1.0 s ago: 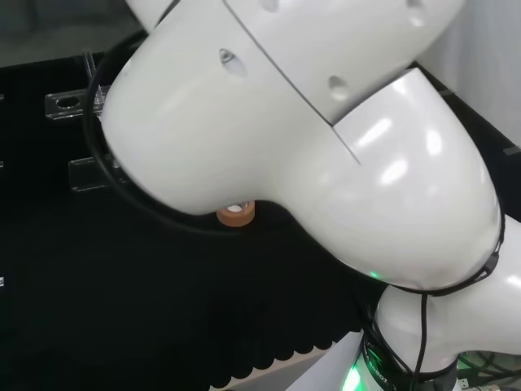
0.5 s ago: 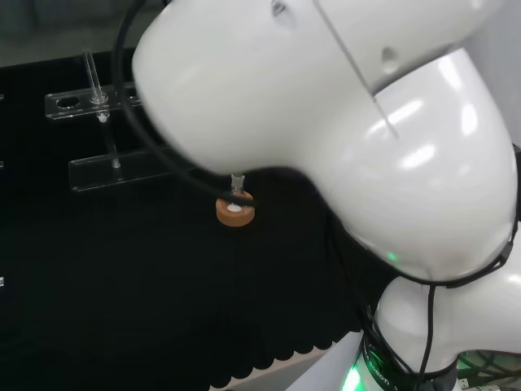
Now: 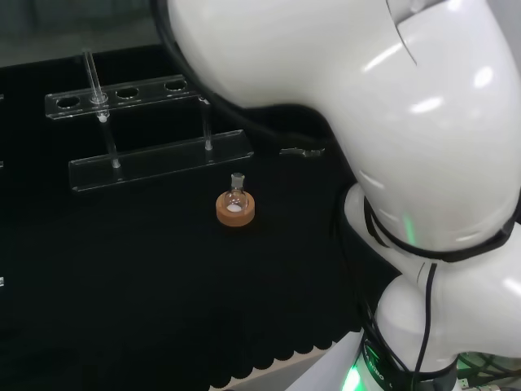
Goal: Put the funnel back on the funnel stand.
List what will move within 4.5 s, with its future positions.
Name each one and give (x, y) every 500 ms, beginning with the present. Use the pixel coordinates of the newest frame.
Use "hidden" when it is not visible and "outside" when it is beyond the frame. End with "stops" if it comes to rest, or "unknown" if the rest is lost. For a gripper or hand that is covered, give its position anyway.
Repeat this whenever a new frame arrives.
robot's hand: (238, 49) (233, 43) (237, 37) (237, 32) (236, 39) (237, 47) (236, 55) (226, 51) (226, 45) (233, 32)

